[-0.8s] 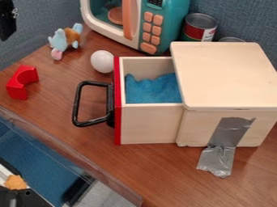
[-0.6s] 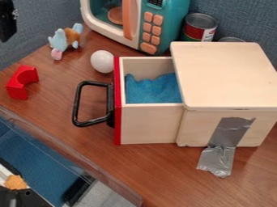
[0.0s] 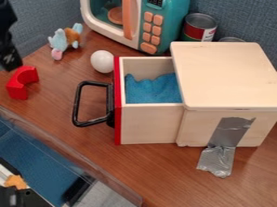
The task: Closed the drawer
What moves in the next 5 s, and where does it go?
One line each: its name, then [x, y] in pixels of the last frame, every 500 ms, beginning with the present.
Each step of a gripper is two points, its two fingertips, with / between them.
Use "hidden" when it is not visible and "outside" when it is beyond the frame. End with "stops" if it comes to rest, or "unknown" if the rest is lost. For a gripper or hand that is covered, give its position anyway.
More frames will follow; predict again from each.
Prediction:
wooden drawer with red front and black handle: [148, 99] [148, 99] [148, 99] [150, 99] [160, 99] [180, 98] [199, 98] [207, 98] stops
black robot gripper: [13, 70]/[16, 66] [20, 91]/[23, 87] [44, 107]/[47, 103] [65, 118]/[67, 113] [79, 123]/[81, 118] [100, 118]/[102, 114] [120, 107]/[121, 103] [119, 97]/[120, 93] [103, 88]/[105, 84] [86, 80]/[88, 76] [67, 80]/[70, 76]

